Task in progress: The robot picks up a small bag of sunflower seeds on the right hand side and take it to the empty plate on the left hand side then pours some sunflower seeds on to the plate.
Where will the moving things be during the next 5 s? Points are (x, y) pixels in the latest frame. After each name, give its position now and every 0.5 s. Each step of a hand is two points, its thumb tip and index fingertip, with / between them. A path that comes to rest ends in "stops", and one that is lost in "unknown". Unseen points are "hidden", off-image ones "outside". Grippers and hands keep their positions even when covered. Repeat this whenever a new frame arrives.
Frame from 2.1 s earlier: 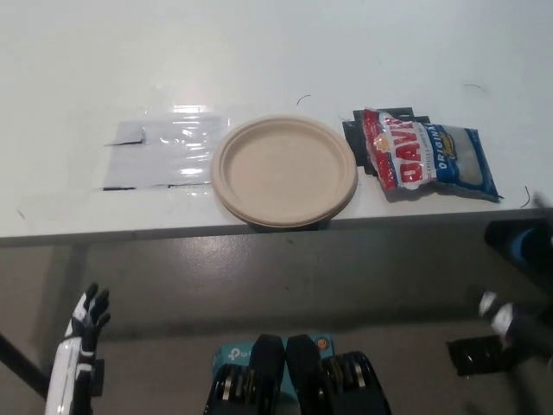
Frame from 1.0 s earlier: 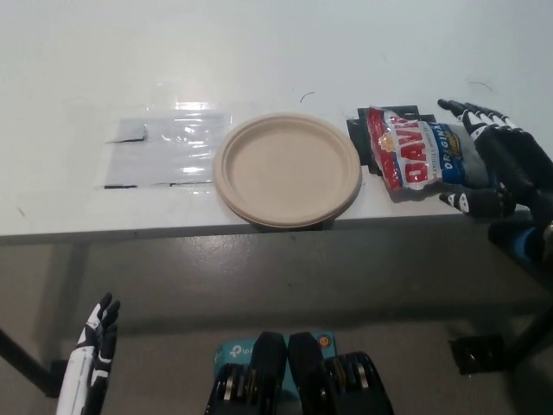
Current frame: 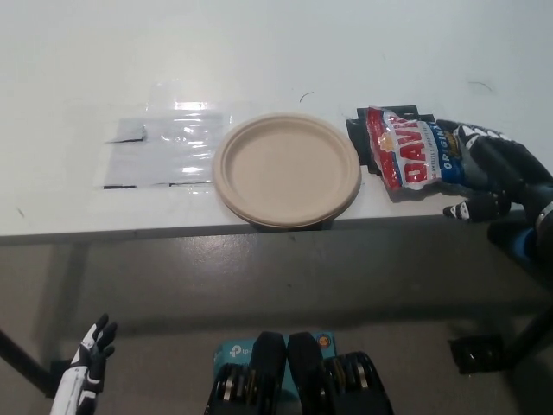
red, white and blue sunflower seed bag: (431, 153) (431, 153) (431, 153) (431, 153) (431, 153) (430, 152) (426, 150) (429, 143) (421, 141) (419, 136) (413, 130)
left robot hand: (105, 316)/(115, 324) (101, 316)/(112, 324) (104, 317)/(116, 326) (105, 319)/(121, 330) (104, 320)/(127, 335) (102, 321)/(129, 339) (100, 324)/(129, 343) (98, 325)/(129, 344) (97, 320)/(132, 344) (96, 318)/(132, 346) (95, 318)/(133, 349)
right robot hand: (445, 211)/(437, 122) (454, 205)/(448, 123) (454, 207)/(448, 123) (452, 209)/(446, 125) (447, 205)/(440, 122) (440, 192)/(439, 112) (426, 182)/(442, 120) (432, 169)/(451, 121) (424, 171)/(443, 120) (423, 166)/(441, 113) (413, 152)/(429, 91)

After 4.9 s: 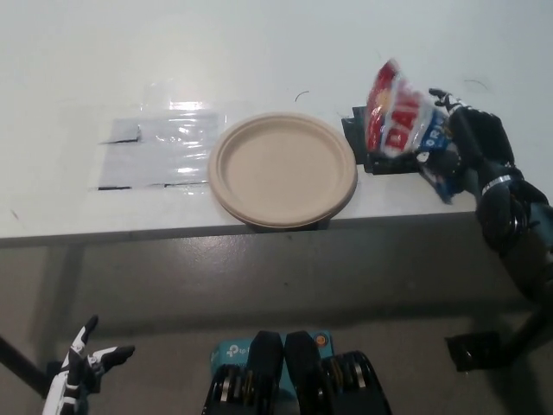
red, white and blue sunflower seed bag: (415, 131) (406, 127) (394, 129) (364, 118) (353, 131) (359, 121) (346, 128) (353, 137) (353, 141) (356, 137) (341, 141)
left robot hand: (95, 318)/(133, 348) (94, 318)/(134, 351) (94, 317)/(134, 351) (95, 316)/(127, 337) (96, 311)/(121, 326) (96, 310)/(124, 326) (99, 304)/(127, 322) (98, 297)/(129, 319) (97, 295)/(131, 321) (94, 282)/(130, 313) (98, 278)/(136, 314)
right robot hand: (416, 156)/(430, 91) (402, 140)/(421, 89) (391, 141)/(404, 87) (378, 137)/(354, 73) (366, 150)/(337, 94) (371, 134)/(341, 93) (361, 139)/(332, 99) (365, 147)/(336, 113) (363, 150)/(334, 122) (362, 147)/(333, 119) (342, 152)/(315, 124)

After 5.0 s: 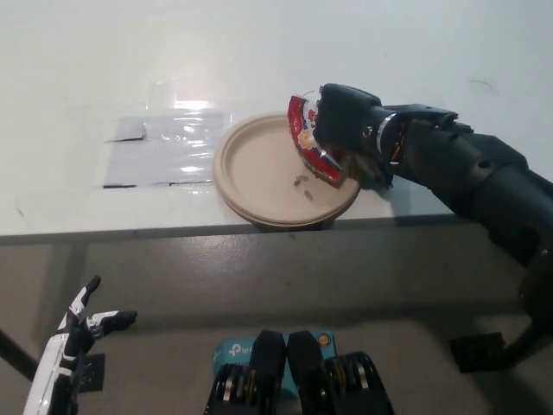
red, white and blue sunflower seed bag: (341, 141) (343, 141) (342, 149) (374, 128) (405, 113) (406, 124) (397, 137) (396, 137) (397, 139) stops
left robot hand: (98, 278)/(136, 314) (98, 282)/(136, 319) (95, 286)/(136, 325) (94, 292)/(134, 331) (92, 301)/(132, 341) (92, 304)/(133, 345) (93, 305)/(134, 346) (95, 303)/(136, 344) (96, 305)/(135, 341) (99, 299)/(113, 307) (110, 289)/(124, 297)
right robot hand: (342, 152)/(315, 124) (343, 155)/(316, 126) (339, 163)/(312, 136) (377, 145)/(355, 113) (413, 131)/(397, 91) (416, 141)/(398, 102) (403, 157)/(389, 86) (393, 162)/(393, 95) (387, 186)/(407, 121) (397, 140)/(416, 79) (430, 158)/(455, 74)

